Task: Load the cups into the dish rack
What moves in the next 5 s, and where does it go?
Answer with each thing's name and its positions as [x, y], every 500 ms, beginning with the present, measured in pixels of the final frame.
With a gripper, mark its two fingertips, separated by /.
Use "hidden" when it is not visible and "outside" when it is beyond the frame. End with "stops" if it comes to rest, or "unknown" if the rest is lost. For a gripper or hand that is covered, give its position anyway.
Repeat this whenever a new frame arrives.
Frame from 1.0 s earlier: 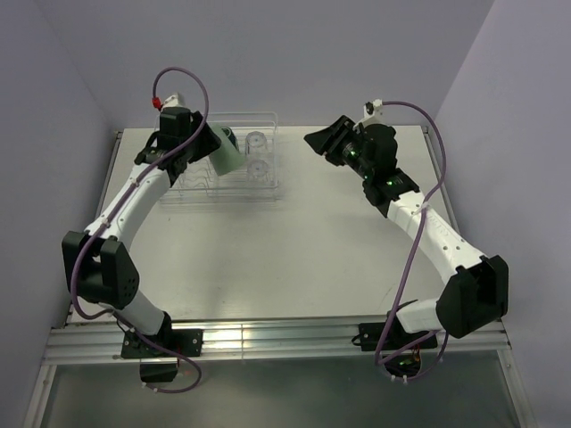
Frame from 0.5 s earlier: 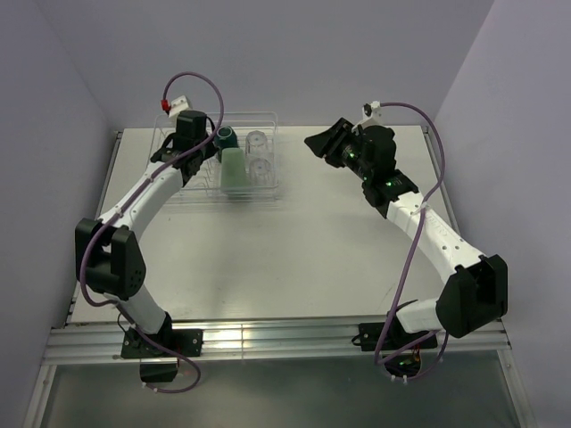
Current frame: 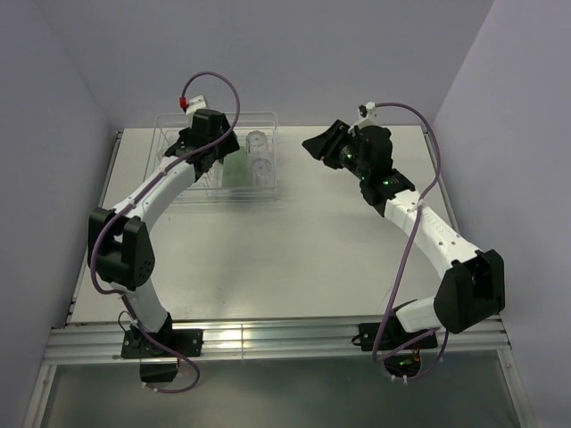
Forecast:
robot's left gripper: [206, 152]/[230, 142] [217, 151]/[242, 144] [217, 151]/[243, 146] [221, 153]/[247, 152] [221, 155]/[246, 155] [224, 155]/[244, 154] [216, 155]/[237, 152] [210, 156]/[231, 152] [207, 153]/[229, 148] [207, 158]/[228, 152] [209, 159]/[230, 153]

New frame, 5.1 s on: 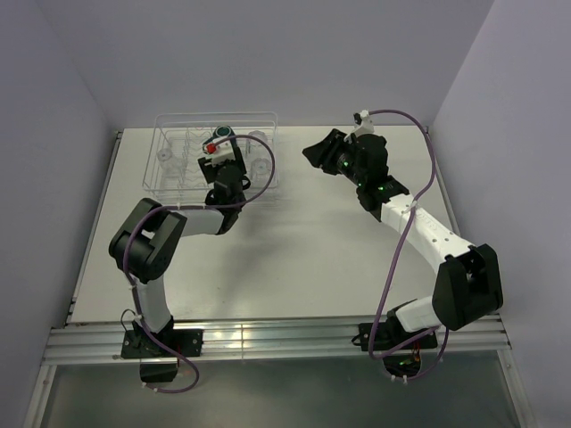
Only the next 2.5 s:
robot's left gripper: [210, 159]/[230, 153] [211, 162]/[232, 156] [209, 163]/[235, 156] [208, 163]/[236, 155] [201, 155]/[231, 146] [191, 122]/[223, 108]

